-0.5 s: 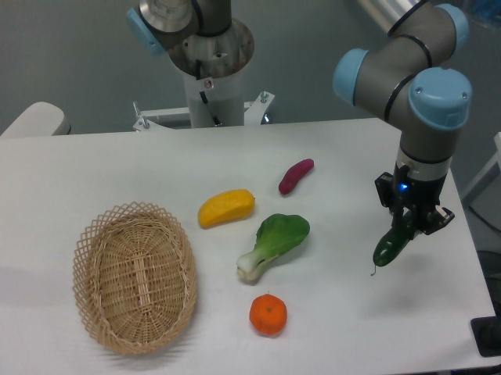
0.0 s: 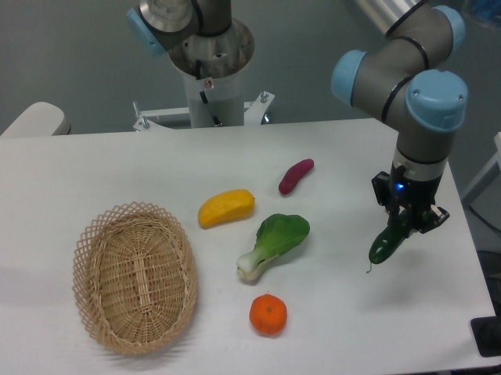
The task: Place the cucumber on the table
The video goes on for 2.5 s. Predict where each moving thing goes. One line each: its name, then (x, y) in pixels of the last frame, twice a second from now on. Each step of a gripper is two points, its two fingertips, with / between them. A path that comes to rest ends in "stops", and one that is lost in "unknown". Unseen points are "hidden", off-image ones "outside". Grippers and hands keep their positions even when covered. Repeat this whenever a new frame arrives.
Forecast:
green cucumber: (391, 238) (387, 226) (383, 215) (376, 207) (353, 209) (352, 211)
gripper: (407, 233)/(394, 223) (401, 220)/(389, 210) (404, 206)/(394, 196) (391, 206)/(382, 195) (366, 207)/(357, 197) (378, 214)/(352, 185)

